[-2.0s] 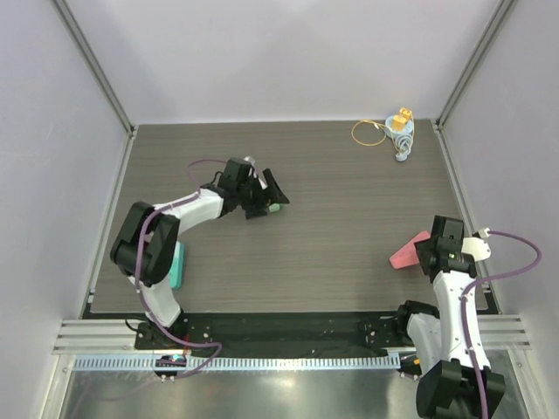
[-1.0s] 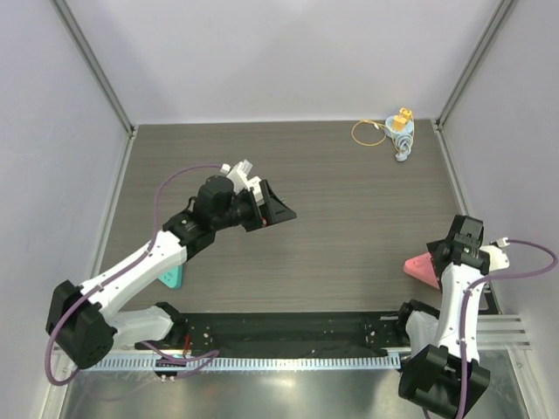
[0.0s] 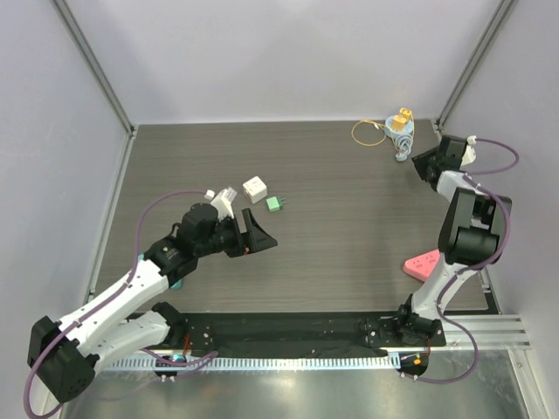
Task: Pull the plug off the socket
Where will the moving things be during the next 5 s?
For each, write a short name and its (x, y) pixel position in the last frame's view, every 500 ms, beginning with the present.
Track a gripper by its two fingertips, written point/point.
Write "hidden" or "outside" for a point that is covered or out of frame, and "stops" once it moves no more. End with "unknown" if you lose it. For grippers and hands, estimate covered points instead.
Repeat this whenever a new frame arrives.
round light-blue socket: (399, 127) (399, 127) (398, 127) (395, 128) (374, 162) (337, 198) (330, 203) stops
yellow charger plug with cable: (398, 122) (398, 122) (398, 122) (394, 124) (372, 156) (332, 192) (326, 197) stops
yellow cube plug adapter: (405, 114) (405, 114) (405, 114) (402, 116) (385, 152) (345, 186) (338, 191) stops
robot's left gripper: (258, 245)/(275, 241) (260, 248)/(275, 244) (261, 245)/(276, 241) (258, 246)/(272, 241) (267, 235)/(282, 231) (299, 204)/(317, 201) (313, 182)/(337, 182) (313, 183)/(337, 187) (312, 180)/(333, 188) (316, 182)/(334, 197) (319, 191)/(332, 202)
robot's right gripper: (414, 159)/(417, 165) (415, 132)/(418, 143) (405, 131)/(410, 145) (396, 132)/(401, 142) (368, 170)/(373, 179) (338, 212)/(339, 213) (367, 189)/(375, 199) (358, 179)/(365, 190) (355, 182)/(361, 193) (353, 183)/(359, 193) (352, 188)/(360, 201)

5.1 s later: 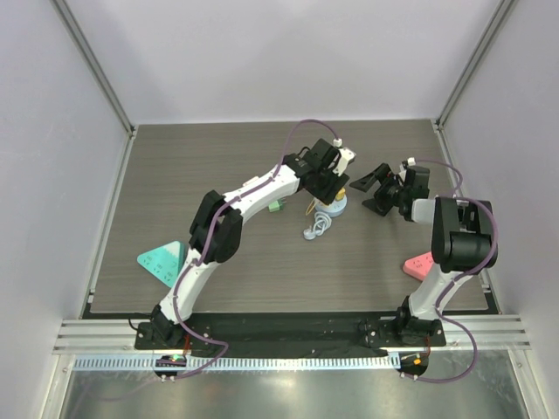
round light-blue socket: (330, 203) (331, 202) (332, 197) (332, 192) (335, 195) (336, 195) (336, 195) (334, 195) (333, 195) (336, 193) (337, 192)
yellow charger plug with cable: (326, 197) (328, 196) (327, 191) (326, 188) (329, 190) (330, 190) (330, 190) (327, 191) (326, 192) (316, 187) (289, 194)
yellow cube plug adapter: (338, 191) (340, 191) (338, 185) (336, 180) (340, 181) (340, 181) (339, 181) (335, 182) (335, 182) (338, 179) (339, 178)
robot's left gripper: (320, 191)/(332, 201) (324, 194)/(333, 201) (321, 189)/(332, 194) (321, 186)/(332, 190) (325, 190)/(336, 193) (325, 190)/(337, 193) (326, 191)/(337, 192) (320, 192)/(332, 192) (318, 193)/(330, 194) (306, 182)/(318, 181) (275, 188)/(289, 188)
robot's right gripper: (351, 185)/(363, 202) (358, 188)/(368, 206) (348, 192)/(355, 202) (341, 192)/(348, 202) (339, 192)/(345, 201) (339, 193)/(344, 199) (342, 192)/(345, 198) (339, 193)/(343, 199) (338, 194)/(342, 200) (343, 191)/(346, 197) (343, 191)/(347, 197)

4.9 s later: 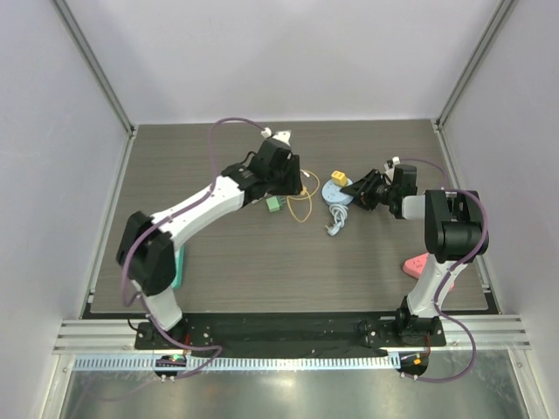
yellow charger plug with cable: (298, 188) (263, 211) (254, 218) stops
robot's left gripper: (287, 186)/(300, 186) (251, 211)/(264, 212) (246, 215)/(259, 216) (239, 210)/(266, 211) (266, 180)/(291, 179) (320, 179)/(344, 181) (328, 180)/(345, 182) (335, 175)/(347, 175) (336, 175)/(348, 175) (335, 175)/(346, 175) (331, 177)/(341, 176)

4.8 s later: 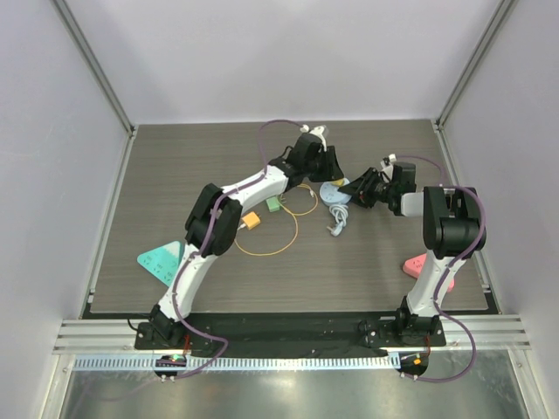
robot's left gripper: (332, 177)/(343, 176) (329, 178)/(340, 178) (328, 179)/(340, 178) (326, 178)/(338, 178) (317, 174)/(340, 174) (329, 163)/(349, 166) (324, 180)/(340, 184) (330, 182)/(340, 183) stops

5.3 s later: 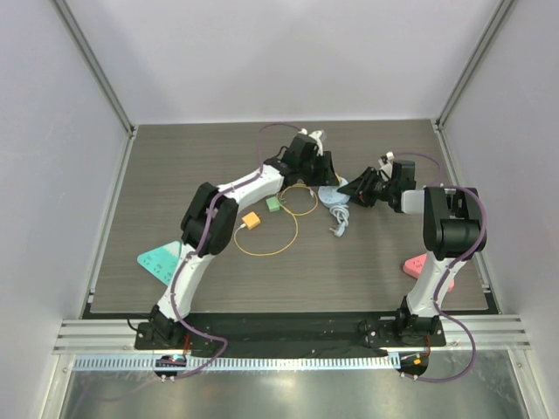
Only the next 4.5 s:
round light-blue socket: (334, 192) (337, 190) (337, 190) (357, 174) (375, 155) (376, 160) (376, 160) (375, 161) (369, 165) (369, 165)
yellow cube plug adapter: (332, 178) (333, 174) (316, 169) (292, 205) (272, 227) (264, 228) (267, 226) (270, 223) stops
robot's left gripper: (327, 182)/(337, 181) (325, 178)/(336, 178) (308, 172)/(319, 172) (284, 219)/(295, 219) (267, 231)/(280, 232) (259, 227)/(270, 232) (257, 223)/(274, 232) (249, 208)/(275, 220) (213, 222)/(245, 226) (230, 239)/(249, 238)
robot's right gripper: (341, 192)/(344, 196) (342, 190)/(346, 195) (343, 189)/(347, 194) (366, 170)/(370, 176) (376, 153)/(384, 162) (375, 157)/(388, 169) (374, 156)/(386, 168) (367, 156)/(380, 167) (326, 168)/(347, 176) (353, 216)/(373, 228)

